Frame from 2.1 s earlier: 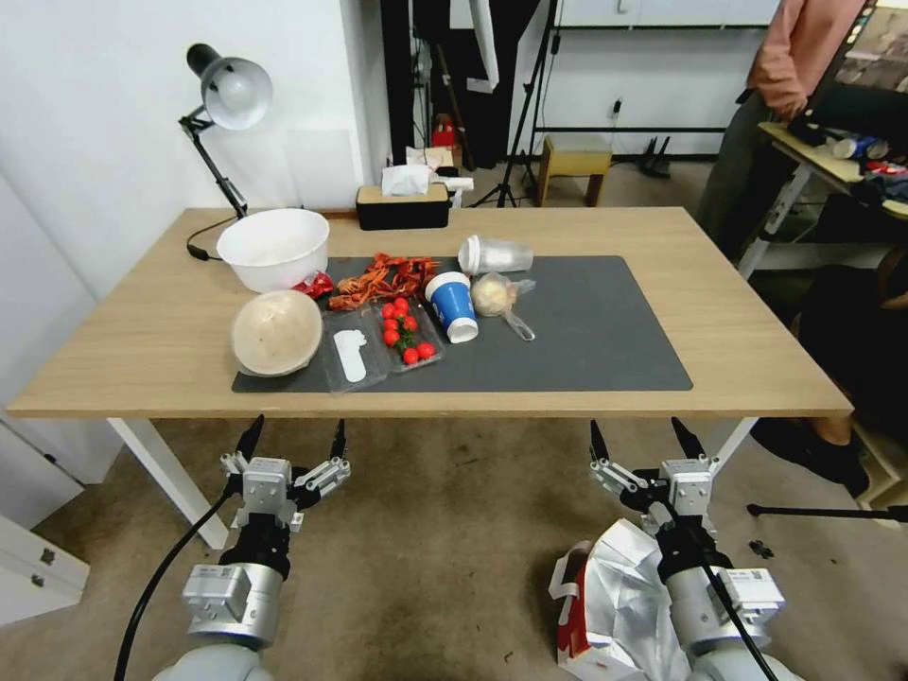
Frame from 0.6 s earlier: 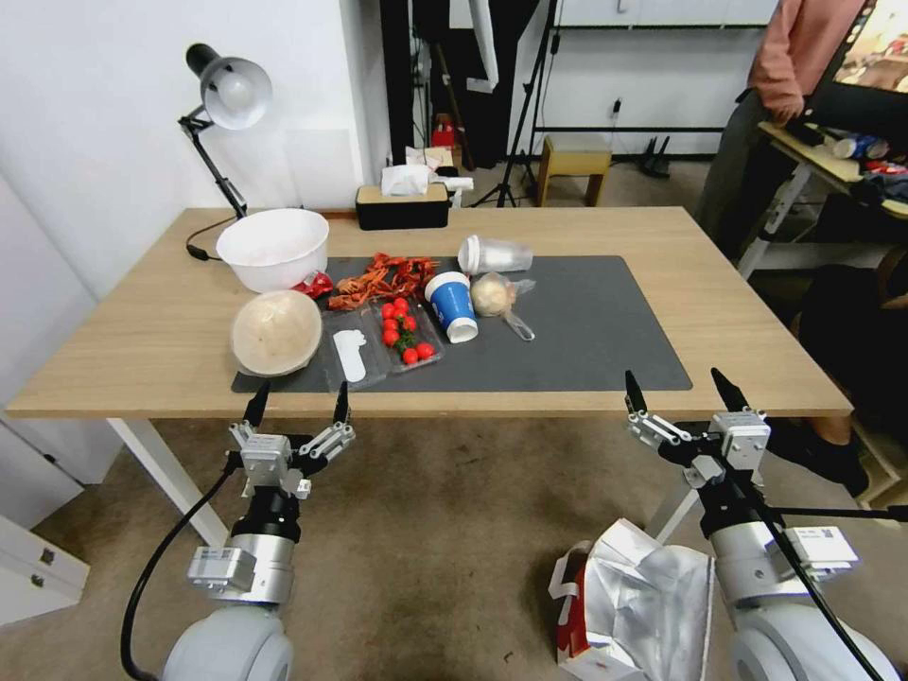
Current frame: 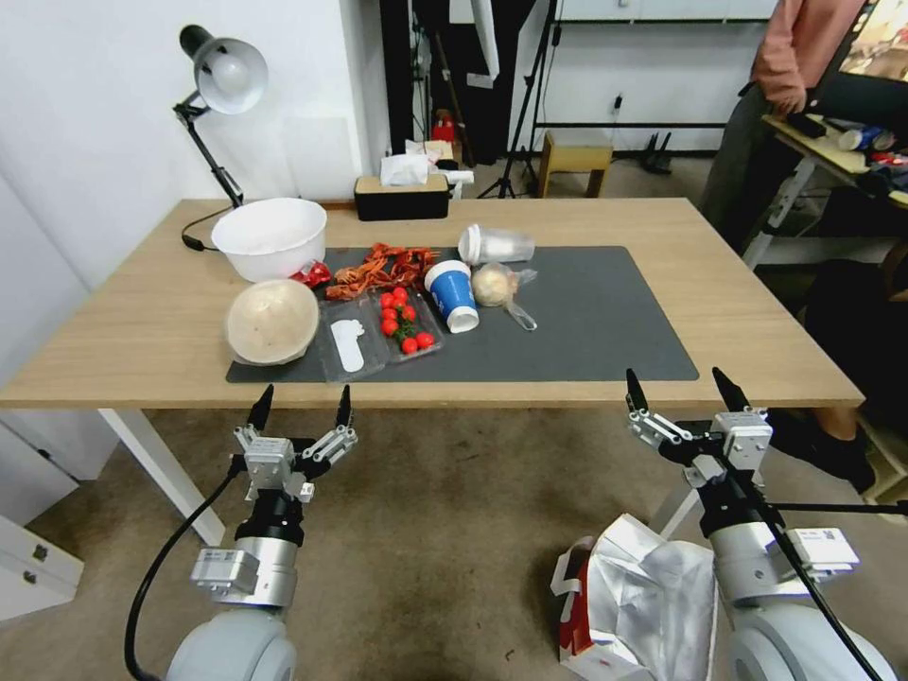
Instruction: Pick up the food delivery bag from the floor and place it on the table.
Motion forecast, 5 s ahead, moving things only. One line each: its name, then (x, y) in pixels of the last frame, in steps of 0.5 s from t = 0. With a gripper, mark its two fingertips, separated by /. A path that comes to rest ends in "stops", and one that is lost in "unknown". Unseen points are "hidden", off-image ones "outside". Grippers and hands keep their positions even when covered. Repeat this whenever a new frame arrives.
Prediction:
red and white delivery bag: (634, 613) (638, 609) (641, 604) (645, 602) (649, 600) (653, 597) (658, 593) (663, 591) (666, 588) (671, 585) (677, 583)

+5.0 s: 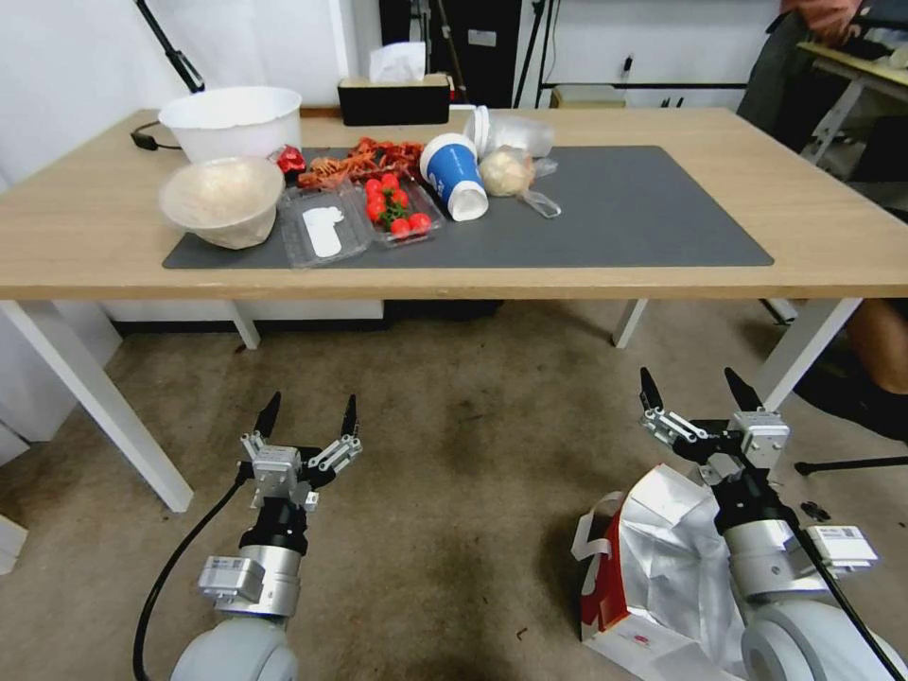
red and white delivery bag: (677, 583) (681, 580) (687, 578) (693, 576) (699, 573) (707, 569) (713, 565) stops
robot's right gripper: (727, 370)/(646, 370) (731, 371)/(650, 369) (737, 365)/(655, 364) (736, 365)/(654, 364) (735, 367)/(654, 366) (734, 366)/(653, 365) (727, 369)/(648, 368) (764, 370)/(681, 367) (883, 427)/(788, 417) (896, 474)/(805, 456) (876, 494)/(792, 475)

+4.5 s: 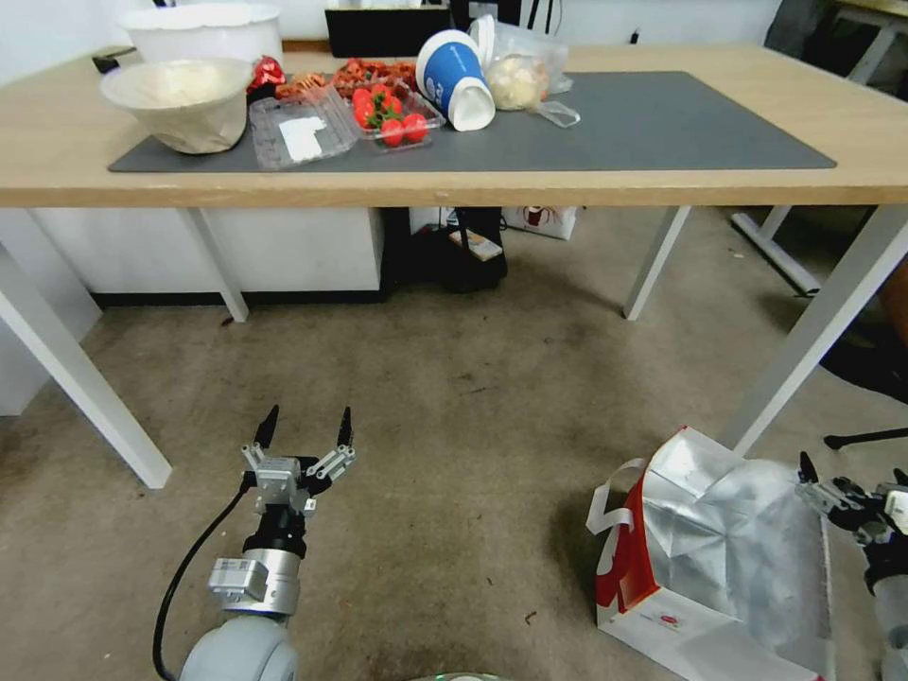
red and white delivery bag: (718, 562) (718, 562) (719, 563) (721, 564) (722, 560) (710, 555) (683, 536) (670, 527) (671, 530) (672, 533) (675, 537)
robot's left gripper: (280, 407)/(350, 409) (277, 407)/(347, 408) (278, 408)/(348, 410) (279, 407)/(349, 409) (277, 407)/(347, 409) (282, 402)/(353, 408) (268, 394)/(341, 401) (260, 387)/(335, 393) (257, 382)/(333, 389) (258, 385)/(336, 391) (263, 389)/(339, 396)
robot's right gripper: (896, 474)/(805, 456) (876, 494)/(792, 475) (849, 498)/(791, 484) (820, 495)/(805, 491) (813, 492)/(812, 492) (778, 450)/(778, 450) (709, 390)/(709, 390) (672, 333)/(671, 333) (656, 329)/(656, 329) (664, 357)/(664, 357) (663, 363)/(663, 364)

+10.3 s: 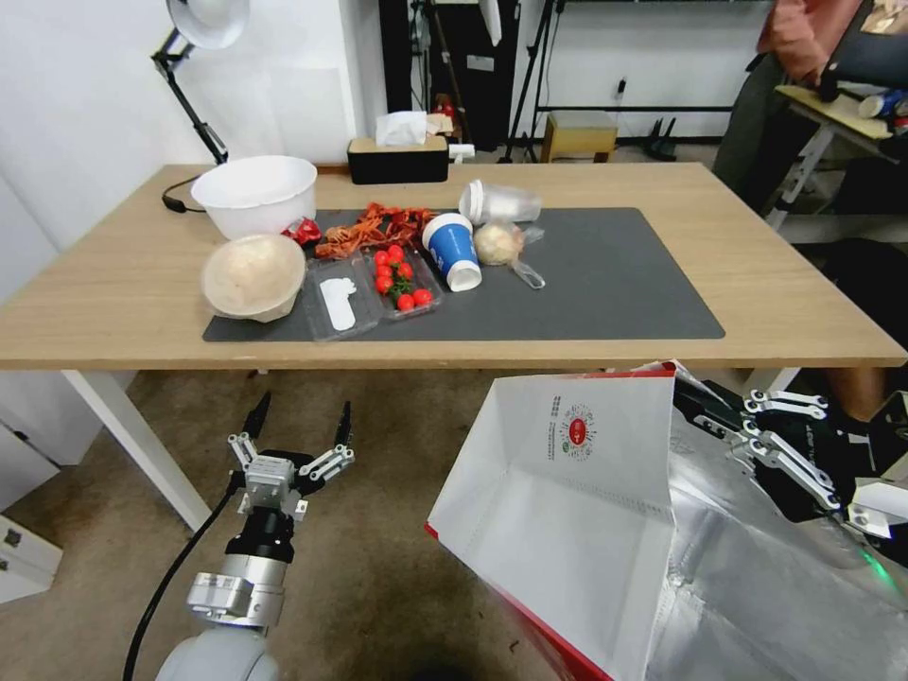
red and white delivery bag: (674, 549) (673, 550) (673, 550) (672, 551) (672, 552) (671, 551) (668, 522) (654, 437) (655, 352) (654, 305) (665, 290)
robot's left gripper: (273, 393)/(350, 403) (273, 393)/(349, 403) (272, 393)/(349, 403) (273, 393)/(349, 403) (271, 392)/(349, 401) (266, 387)/(345, 395) (264, 387)/(344, 396) (274, 389)/(353, 400) (284, 398)/(364, 410) (287, 405)/(366, 418) (289, 405)/(367, 418)
robot's right gripper: (663, 383)/(663, 383) (661, 384)/(661, 384) (660, 385)/(660, 385) (661, 384)/(661, 385) (660, 387)/(660, 388) (660, 387)/(660, 388) (670, 354)/(670, 355) (717, 226)/(717, 226) (748, 136)/(748, 136) (761, 130)/(760, 129) (805, 134)/(805, 134)

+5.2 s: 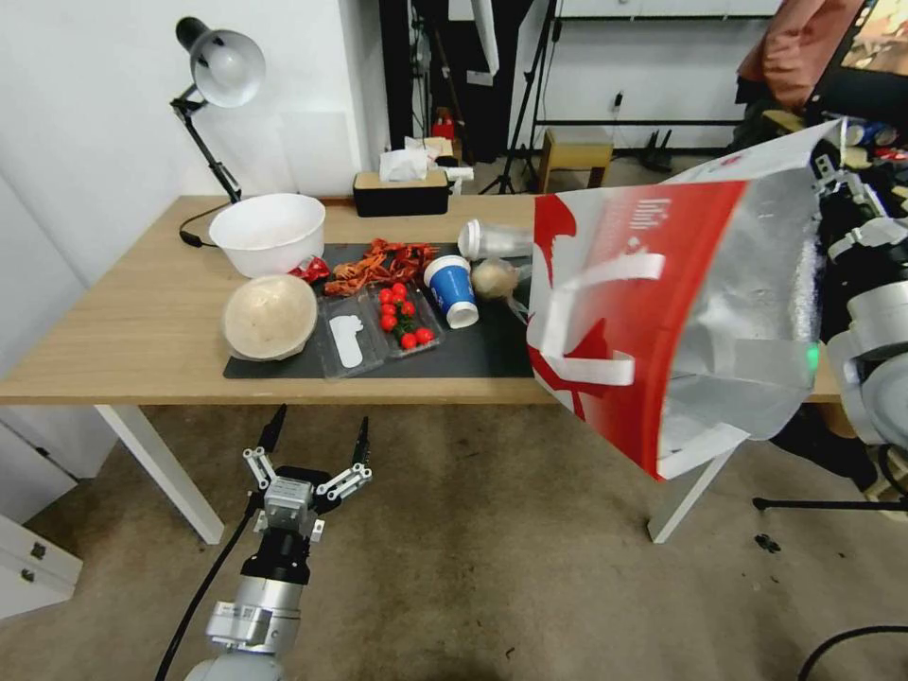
red and white delivery bag: (672, 292) (698, 248) (677, 244) (655, 245) stops
robot's right gripper: (824, 139)/(823, 139) (835, 129)/(835, 129) (811, 136)/(806, 134) (827, 101)/(790, 88) (876, 114)/(809, 102) (845, 178)/(752, 185) (804, 282)/(711, 290) (754, 370)/(680, 375) (745, 380)/(674, 384) (733, 391)/(664, 394) (735, 393)/(665, 396)

